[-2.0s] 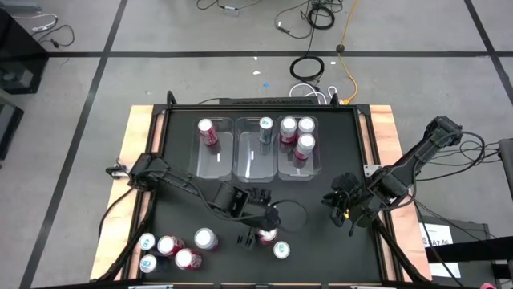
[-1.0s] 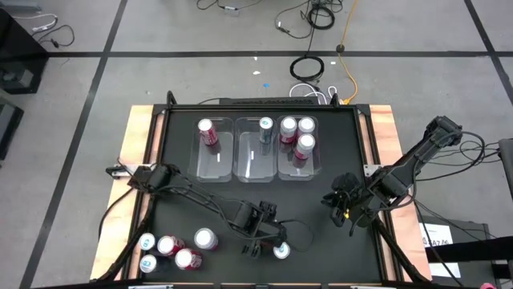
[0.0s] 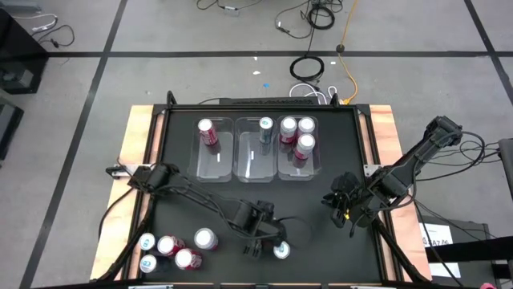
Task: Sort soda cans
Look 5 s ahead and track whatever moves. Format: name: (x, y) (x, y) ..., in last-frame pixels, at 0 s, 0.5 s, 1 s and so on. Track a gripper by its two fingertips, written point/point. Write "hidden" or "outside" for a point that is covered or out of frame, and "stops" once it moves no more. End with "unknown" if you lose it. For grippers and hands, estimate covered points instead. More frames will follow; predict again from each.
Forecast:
red soda can: hidden hidden (256, 145) (255, 129) (244, 128) (227, 121) (222, 129) stops
left gripper: (261, 242)/(269, 226) (259, 219)/(264, 201) (257, 154)/(253, 136) (257, 138)/(249, 122) (248, 136)/(239, 121) (234, 129)/(222, 116) (230, 135)/(217, 122) (229, 137)/(216, 124) (229, 137)/(215, 124) (230, 137)/(214, 123) (232, 133)/(213, 119)

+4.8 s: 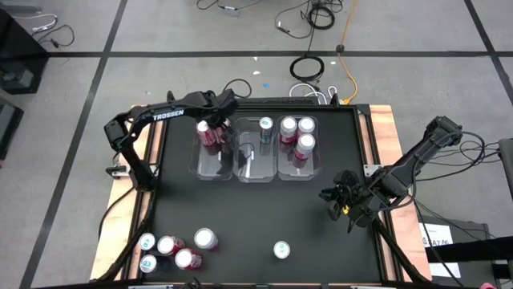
left gripper: (232, 136)/(213, 121) (232, 130)/(212, 116) (230, 162)/(220, 143) (229, 194)/(228, 170) (218, 200)/(221, 177) (201, 191)/(206, 169) (196, 189)/(200, 167) stops
right gripper: (318, 195)/(321, 191) (318, 195)/(321, 191) (317, 196)/(319, 191) (315, 196)/(317, 191) (304, 202)/(306, 196) (292, 207)/(293, 201) (290, 216)/(291, 206) (293, 229)/(292, 214) (292, 247)/(290, 231) (289, 259)/(286, 240) (284, 261)/(282, 239)

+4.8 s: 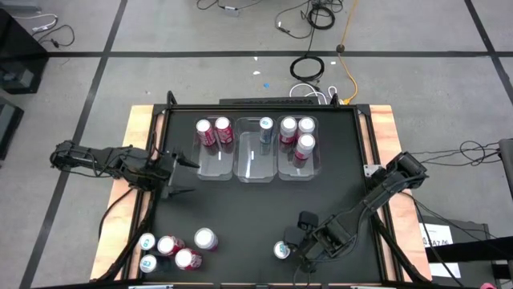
right gripper: (285, 261)/(282, 239) (284, 261)/(281, 239) (283, 261)/(281, 240) (281, 259)/(280, 241) (275, 244)/(275, 229) (262, 211)/(262, 196) (249, 178)/(249, 163) (244, 148)/(246, 134) (243, 139)/(245, 124) stops

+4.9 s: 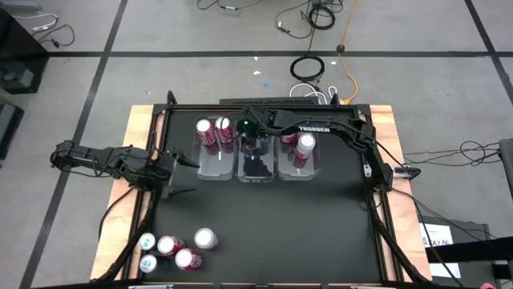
left gripper: (196, 189)/(200, 167) (196, 189)/(200, 167) (196, 189)/(200, 167) (196, 189)/(200, 167) (196, 189)/(200, 167) (196, 189)/(200, 167) (196, 189)/(200, 167) (196, 189)/(200, 167) (196, 189)/(200, 167) (201, 187)/(204, 165) (215, 181)/(212, 160)
right gripper: (245, 140)/(248, 125) (246, 139)/(248, 125) (246, 139)/(248, 125) (246, 139)/(248, 124) (246, 139)/(248, 124) (245, 140)/(248, 123) (244, 141)/(248, 121) (250, 141)/(254, 121) (261, 153)/(265, 133) (273, 179)/(275, 159) (281, 200)/(282, 180)

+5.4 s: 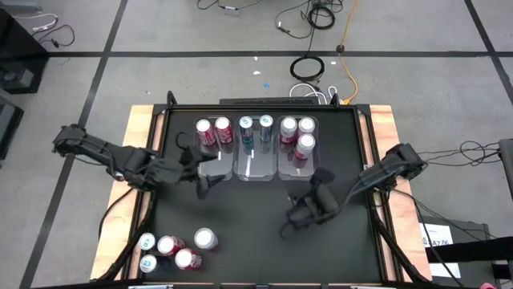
white and pink can: (207, 239) (207, 239) (207, 239) (207, 239) (207, 239) hidden hidden hidden hidden (279, 161) (285, 143)
left gripper: (226, 176)/(218, 157) (217, 199)/(220, 180) (209, 222)/(222, 204) (202, 241)/(223, 223) (200, 243)/(221, 227) (199, 246)/(218, 231) (201, 245)/(215, 234) (207, 243)/(221, 232) (238, 224)/(248, 210) (277, 169)/(277, 151) (283, 151)/(281, 132)
right gripper: (287, 217)/(289, 196) (298, 222)/(301, 203) (310, 228)/(313, 210) (319, 233)/(323, 215) (319, 233)/(323, 215) (319, 233)/(323, 215) (319, 233)/(323, 215) (319, 233)/(323, 216) (317, 234)/(321, 217) (313, 228)/(318, 212) (307, 215)/(313, 202)

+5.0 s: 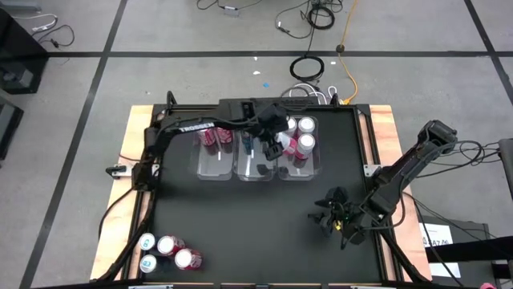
white and pink can: (285, 143) (288, 149) (289, 149) (277, 169) (267, 187) (265, 196) (266, 201) (267, 201) (268, 201) (268, 201) hidden
left gripper: (283, 151)/(281, 132) (286, 158)/(284, 140) (282, 157)/(282, 138) (273, 177)/(274, 159) (266, 196)/(267, 177) (269, 205)/(263, 187) (274, 206)/(263, 187) (268, 206)/(260, 182) (243, 205)/(244, 178) (220, 196)/(222, 171) (199, 191)/(203, 168)
right gripper: (307, 215)/(313, 202) (304, 210)/(313, 199) (304, 210)/(313, 199) (307, 217)/(314, 204) (309, 223)/(316, 209) (309, 225)/(316, 210) (309, 225)/(315, 210) (304, 223)/(308, 207) (287, 216)/(289, 197) (268, 209)/(269, 187) (264, 211)/(264, 191)

